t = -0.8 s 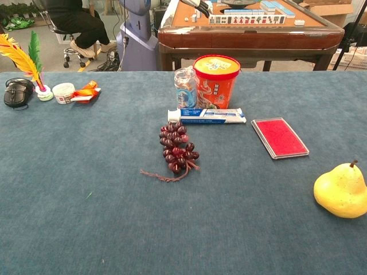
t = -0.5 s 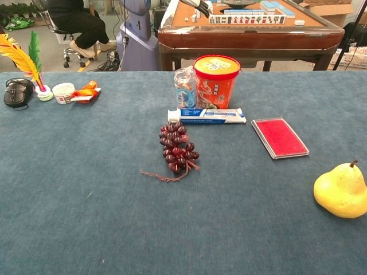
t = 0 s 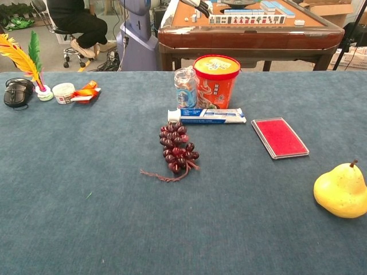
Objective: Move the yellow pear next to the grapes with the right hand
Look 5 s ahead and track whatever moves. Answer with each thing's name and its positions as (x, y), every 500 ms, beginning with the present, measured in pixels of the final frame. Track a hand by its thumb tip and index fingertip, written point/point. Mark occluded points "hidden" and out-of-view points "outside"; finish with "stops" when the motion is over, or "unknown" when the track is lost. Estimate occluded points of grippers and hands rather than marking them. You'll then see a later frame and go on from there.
yellow pear: (342, 192) (342, 192) (337, 192) (306, 188) (275, 183) (252, 182) (252, 182) (250, 177) (248, 170) (244, 158) (241, 151)
right robot hand: outside outside (364, 194)/(366, 168) (333, 196)/(360, 177) (299, 187)/(321, 169) (275, 183)/(297, 164) (290, 198)/(322, 179) (267, 198)/(295, 180) (248, 195)/(273, 178) (240, 184)/(260, 166) (228, 172)/(246, 154)

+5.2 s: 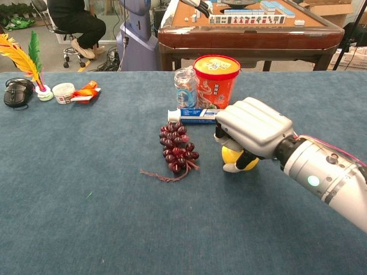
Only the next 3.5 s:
yellow pear: (241, 149) (242, 147) (238, 148) (237, 148) (234, 143) (230, 139) stops
right robot hand: (224, 167)/(240, 150) (220, 163)/(236, 145) (217, 172)/(235, 154) (234, 170)/(251, 152) (232, 164)/(247, 147) (217, 157)/(230, 140) (229, 165)/(233, 147) (299, 133)/(314, 112)

